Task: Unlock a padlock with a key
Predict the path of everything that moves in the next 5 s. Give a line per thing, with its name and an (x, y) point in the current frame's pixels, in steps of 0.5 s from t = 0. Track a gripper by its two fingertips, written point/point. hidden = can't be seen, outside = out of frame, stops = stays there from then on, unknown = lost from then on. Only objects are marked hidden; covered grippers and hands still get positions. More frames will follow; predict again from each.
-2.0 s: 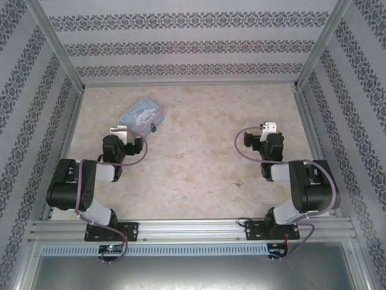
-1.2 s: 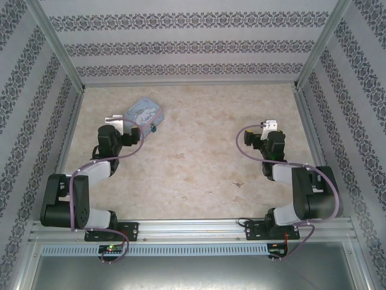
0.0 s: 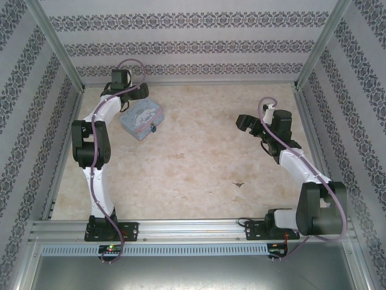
blue and pink cartoon tin box: (142, 118) (144, 120) (169, 128) (195, 137) (200, 138) (200, 138) (201, 138) (196, 140) (194, 142) stops
small blue padlock: (153, 128) (156, 129) (181, 138) (207, 147) (212, 149) (212, 149) (212, 149) (199, 154) (193, 157) stops
robot's left gripper: (126, 90)/(144, 87) (135, 104)/(152, 100) (170, 114)/(186, 112) (180, 113)/(198, 111) (169, 139)/(186, 134) (178, 145)/(193, 139) (182, 145)/(197, 138) (179, 136)/(193, 128) (173, 132)/(187, 124) (171, 133)/(185, 125) (166, 133)/(180, 125)
robot's right gripper: (239, 116)/(254, 121) (246, 112)/(257, 122) (243, 121)/(252, 132) (240, 122)/(250, 133) (230, 104)/(240, 115) (218, 99)/(226, 110) (210, 104)/(218, 114) (206, 117)/(216, 126) (198, 129)/(210, 138) (217, 127)/(229, 136) (232, 161)/(244, 166)

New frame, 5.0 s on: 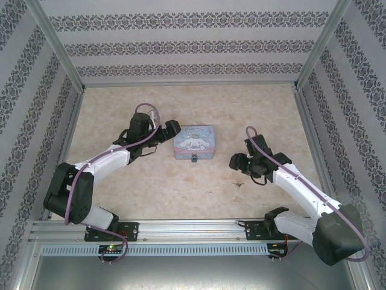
small metal keys: (238, 184) (238, 184) (238, 184) (238, 184) (238, 185) (239, 186) (235, 183) (224, 175) (224, 175) (224, 175) hidden
robot's left gripper: (166, 133)/(180, 125) (167, 138)/(181, 130) (170, 140)/(182, 131) (171, 140)/(183, 131) (173, 140)/(184, 130) (173, 139)/(185, 129) (173, 139)/(184, 129) (170, 139)/(183, 130) stops
robot's right gripper: (232, 162)/(244, 166) (236, 178)/(244, 183) (236, 177)/(243, 184) (235, 176)/(242, 183) (235, 179)/(241, 186) (238, 183)/(241, 186) (239, 183)/(239, 183) (233, 173)/(233, 174) (221, 163)/(229, 166) (217, 167)/(225, 169) (208, 174)/(217, 175)

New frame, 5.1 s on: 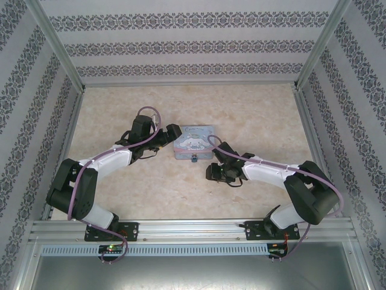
robot's right gripper: (207, 175)/(216, 176) (210, 178)/(219, 177) (211, 180)/(218, 178) (212, 179)/(213, 178) (212, 177)/(212, 177) (208, 178)/(217, 176) (208, 179)/(216, 177) (207, 183)/(214, 182) (207, 184)/(215, 183) (208, 184)/(214, 183) (210, 183)/(211, 183)

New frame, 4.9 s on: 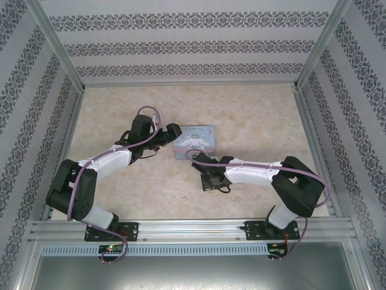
robot's right gripper: (210, 183)/(211, 183) (212, 182)/(212, 182) (215, 173)/(215, 173) (208, 174)/(218, 174) (204, 177)/(216, 178) (206, 175)/(217, 178) (209, 176)/(217, 178) (211, 176)/(214, 176) (212, 176)/(212, 176) (205, 175)/(205, 175) (198, 172)/(207, 174)

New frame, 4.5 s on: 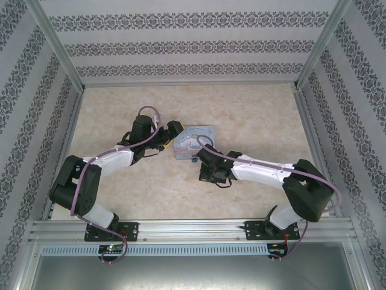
robot's right gripper: (205, 176)/(205, 176) (198, 172)/(207, 174) (196, 163)/(206, 163) (194, 168)/(201, 167) (196, 174)/(202, 173) (199, 184)/(208, 182) (201, 186)/(210, 181) (203, 190)/(211, 185) (202, 190)/(206, 187) (200, 185)/(200, 185) (204, 184)/(205, 184)

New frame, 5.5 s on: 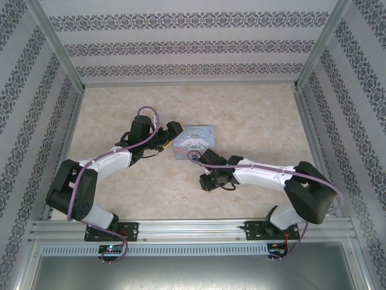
small metal keys: hidden hidden hidden hidden (215, 156) (209, 139) (207, 137) (207, 136) (206, 136) (207, 133) (208, 129)
robot's left gripper: (173, 139)/(184, 128) (173, 139)/(184, 128) (173, 139)/(184, 128) (173, 139)/(184, 128) (182, 136)/(189, 124) (198, 131)/(200, 125) (203, 133)/(205, 127) (204, 133)/(206, 130) (206, 131)/(206, 131) (207, 130)/(207, 130) (208, 125)/(208, 125)
robot's right gripper: (202, 184)/(207, 181) (200, 183)/(205, 181) (202, 181)/(202, 181) (206, 175)/(206, 175) (216, 151)/(216, 151) (211, 133)/(211, 133) (209, 130)/(209, 131) (209, 130)/(209, 130) (208, 130)/(208, 130) (214, 127)/(221, 133) (224, 123)/(229, 128)

